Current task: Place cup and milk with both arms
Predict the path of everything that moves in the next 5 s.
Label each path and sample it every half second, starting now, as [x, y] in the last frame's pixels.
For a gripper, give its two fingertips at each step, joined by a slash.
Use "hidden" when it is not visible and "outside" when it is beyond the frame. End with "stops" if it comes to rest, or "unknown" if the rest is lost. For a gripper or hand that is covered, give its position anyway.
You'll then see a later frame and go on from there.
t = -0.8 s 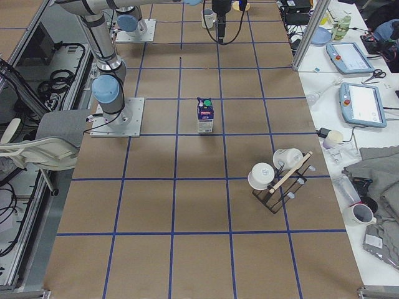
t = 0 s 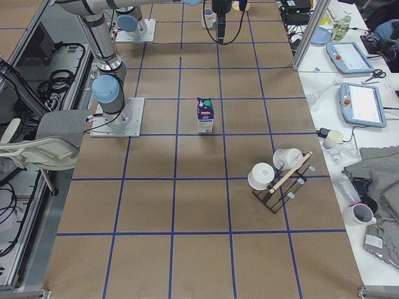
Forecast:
left gripper: outside outside outside outside outside outside outside [208, 14]/[208, 11] [209, 14]/[209, 11] [210, 16]/[210, 14] [209, 27]/[209, 25]
right gripper: [221, 43]/[221, 39] [221, 43]/[221, 39] [221, 43]/[221, 39] [221, 43]/[221, 39] [221, 44]/[221, 40] [219, 56]/[219, 52] [216, 78]/[216, 73] [212, 100]/[212, 94] [209, 106]/[209, 101] stops

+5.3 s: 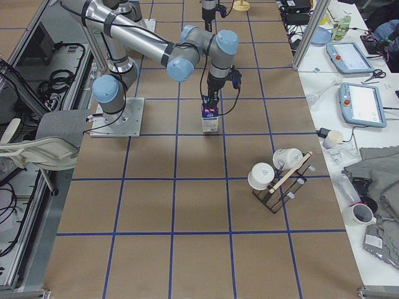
blue and white milk carton: [210, 115] [209, 98] [208, 81] [205, 75] [202, 71] [199, 68] stops
left gripper: [208, 34]/[208, 32] [204, 44]/[204, 42] [200, 54]/[200, 52] [200, 54]/[200, 52] [200, 51]/[200, 48] [200, 48]/[200, 45] outside outside outside outside outside
right gripper: [211, 107]/[211, 103] [210, 89]/[210, 85] [209, 72]/[209, 68] [206, 65]/[207, 61] [203, 61]/[204, 58] [200, 58]/[201, 54] [204, 51]/[205, 48] [211, 44]/[211, 40] [218, 37]/[218, 33] [221, 38]/[221, 34] [223, 39]/[223, 35]

